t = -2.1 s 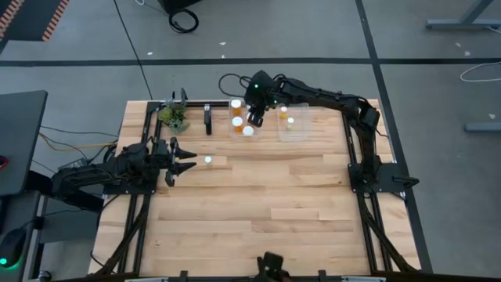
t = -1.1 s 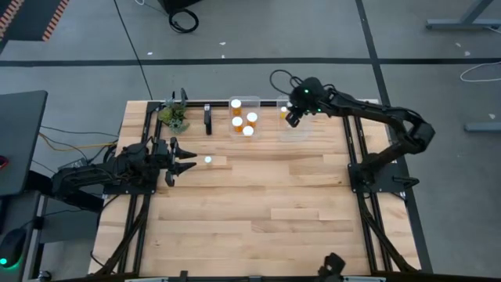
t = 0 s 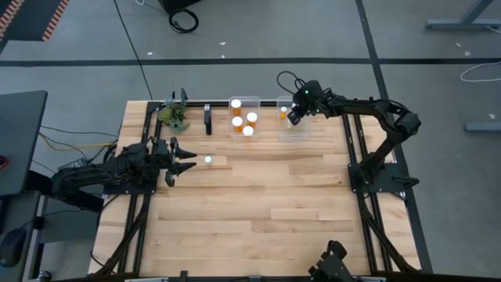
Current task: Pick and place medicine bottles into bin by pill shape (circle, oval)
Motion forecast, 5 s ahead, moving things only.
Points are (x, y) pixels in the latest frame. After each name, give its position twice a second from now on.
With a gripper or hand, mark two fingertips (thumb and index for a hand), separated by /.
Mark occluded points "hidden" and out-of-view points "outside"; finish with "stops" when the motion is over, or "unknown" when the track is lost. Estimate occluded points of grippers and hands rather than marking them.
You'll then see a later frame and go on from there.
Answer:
small clear bottle with white cap: (290, 123) (290, 123) hidden hidden hidden (289, 133) stops
right gripper: (292, 110)/(295, 105) (288, 111)/(292, 107) (287, 113)/(291, 108) (287, 115)/(291, 110) (287, 115)/(290, 110) (287, 114)/(291, 110) (287, 115)/(292, 109) (287, 115)/(294, 107) (283, 114)/(290, 105) (273, 116)/(279, 106) (264, 123)/(271, 115)

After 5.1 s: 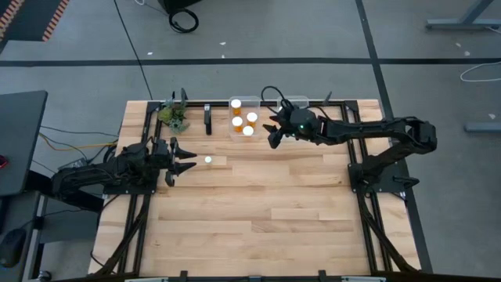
small clear bottle with white cap: (208, 162) (208, 162) (208, 162) hidden hidden hidden (208, 162) (208, 162) (208, 159) (210, 149) (214, 138)
right gripper: (262, 125)/(269, 117) (243, 141)/(247, 131) (207, 153)/(209, 141) (199, 162)/(200, 150) (201, 164)/(203, 152) (204, 165)/(205, 155) (206, 167)/(207, 157) (205, 165)/(207, 158) (205, 162)/(207, 156) (207, 153)/(209, 146) (211, 141)/(213, 135)

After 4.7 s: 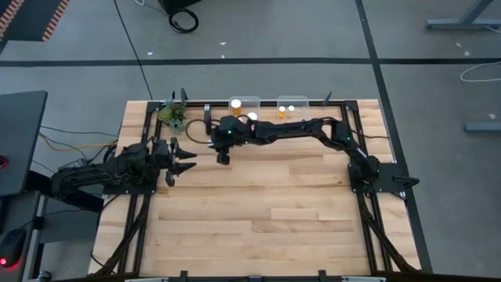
small clear bottle with white cap: (211, 144) (215, 134) (226, 128) (238, 122) (254, 116) (279, 109) (285, 113) (286, 117) stops
right gripper: (208, 147)/(210, 141) (213, 137)/(214, 131) (224, 130)/(226, 124) (235, 124)/(237, 118) (251, 118)/(254, 112) (276, 112)/(279, 106) (282, 115)/(285, 110) (282, 119)/(286, 114) stops

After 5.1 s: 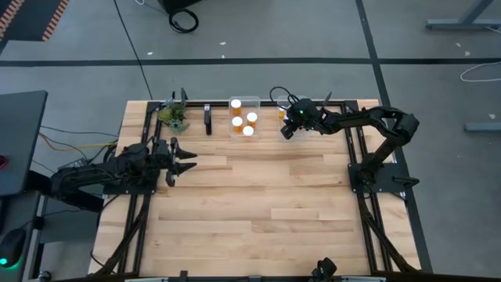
right gripper: (283, 122)/(287, 117) (282, 123)/(287, 114) (281, 118)/(286, 109) (285, 111)/(292, 102) (295, 107)/(301, 99) (307, 114)/(312, 106) (309, 131)/(313, 122) (310, 143)/(313, 134) (309, 159)/(309, 151) (308, 154)/(308, 150) (308, 155)/(308, 150)

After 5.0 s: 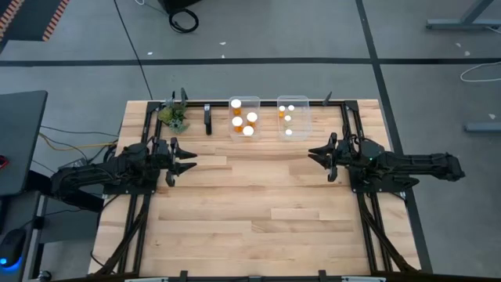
human hand: outside outside outside (0, 268)/(5, 250) (0, 262)/(3, 244) (0, 257)/(2, 239) (0, 256)/(3, 238) (0, 254)/(5, 237) stops

